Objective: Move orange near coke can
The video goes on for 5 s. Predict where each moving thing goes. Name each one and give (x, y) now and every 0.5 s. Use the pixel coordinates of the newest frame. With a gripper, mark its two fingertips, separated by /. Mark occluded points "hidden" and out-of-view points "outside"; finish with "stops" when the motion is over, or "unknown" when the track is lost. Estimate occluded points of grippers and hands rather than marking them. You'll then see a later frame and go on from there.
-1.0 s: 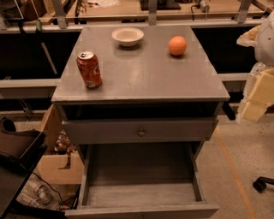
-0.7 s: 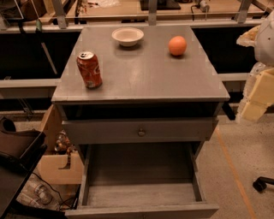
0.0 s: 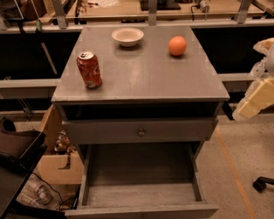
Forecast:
robot gripper with yellow fingers: (238, 117)/(235, 113) (237, 93)/(236, 89) (237, 68)/(238, 64) (232, 52)/(235, 48) (220, 51)/(224, 47) (198, 47)/(202, 43) (182, 47)/(188, 42) (175, 50)/(181, 42) (170, 54)/(176, 43) (167, 52)/(174, 42) (168, 49)/(173, 41)

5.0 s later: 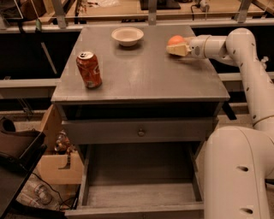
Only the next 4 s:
orange: (176, 45) (174, 44) (170, 40) (161, 38) (149, 46) (135, 63) (125, 72) (124, 72) (123, 73)
robot gripper with yellow fingers: (168, 49)/(173, 41) (165, 48)/(170, 40) (161, 45)/(166, 36) (151, 44)/(156, 34) (140, 53)/(144, 42) (127, 70)/(130, 57) (118, 79)/(121, 66) (117, 80)/(120, 67) (116, 80)/(119, 67)

